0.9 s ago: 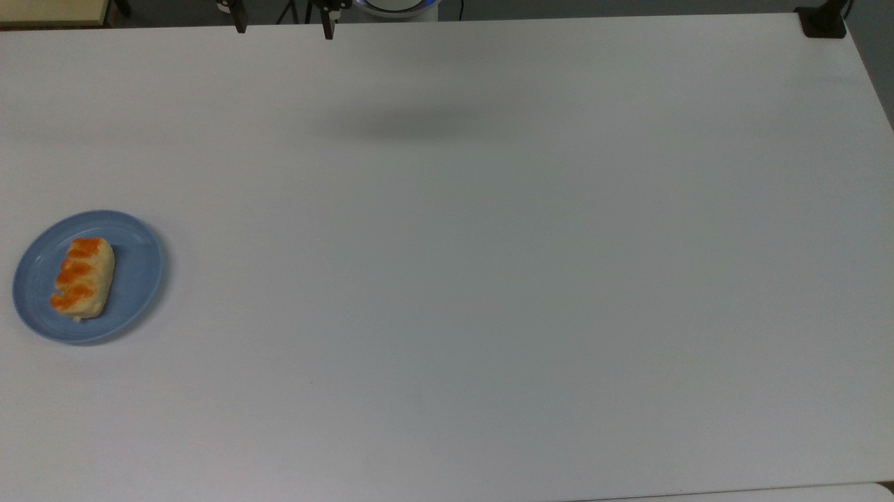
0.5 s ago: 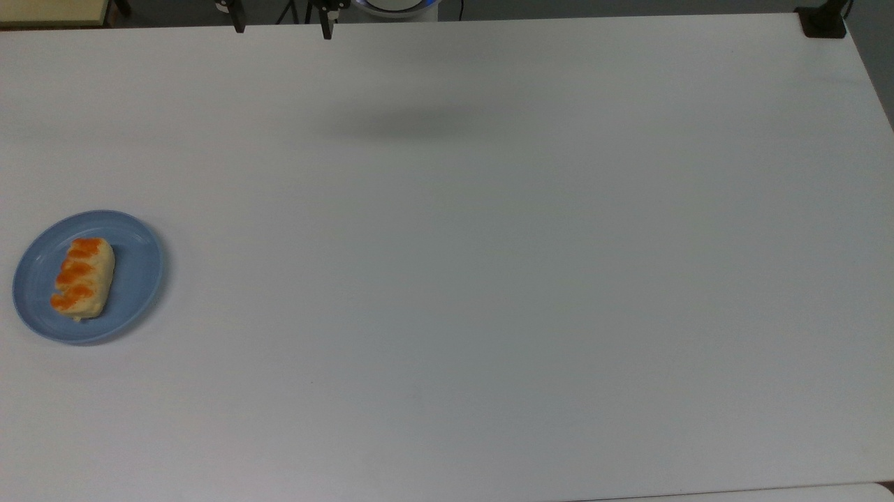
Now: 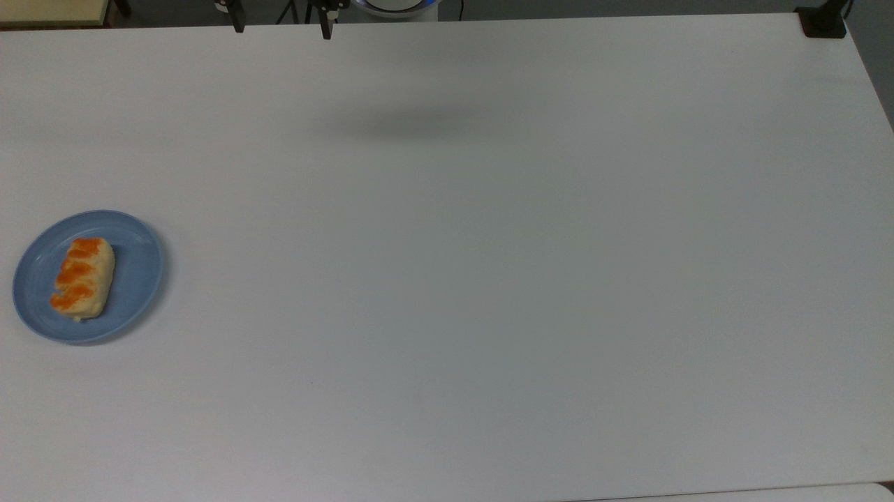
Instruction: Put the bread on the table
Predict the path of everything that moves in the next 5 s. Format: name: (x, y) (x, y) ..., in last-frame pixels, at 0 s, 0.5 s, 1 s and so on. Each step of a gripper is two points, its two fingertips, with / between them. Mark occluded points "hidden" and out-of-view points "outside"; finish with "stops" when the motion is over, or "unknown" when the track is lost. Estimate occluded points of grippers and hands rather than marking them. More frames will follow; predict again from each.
golden bread roll: (84, 279) (84, 279) (84, 279) (84, 279) (84, 279) (82, 282) (66, 266) (120, 213) (295, 225) (333, 274) (338, 286)
gripper: (245, 27)/(324, 33) (221, 24)/(301, 30) (115, 77)/(193, 89) (49, 182)/(120, 200) (37, 239)/(104, 258) (60, 264)/(115, 280) (48, 267)/(78, 277) (108, 195)/(142, 203) (284, 212)/(316, 217) (325, 267)/(355, 270) (308, 276)/(354, 283)

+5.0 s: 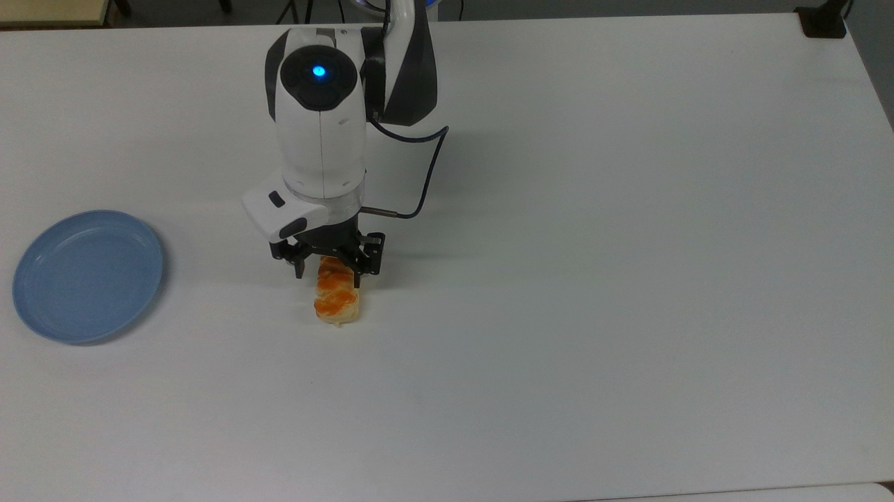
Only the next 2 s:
gripper: (303, 274)/(354, 283) (264, 191)/(330, 210) (248, 55)/(319, 80) (250, 34)/(327, 51) (251, 38)/(329, 49)

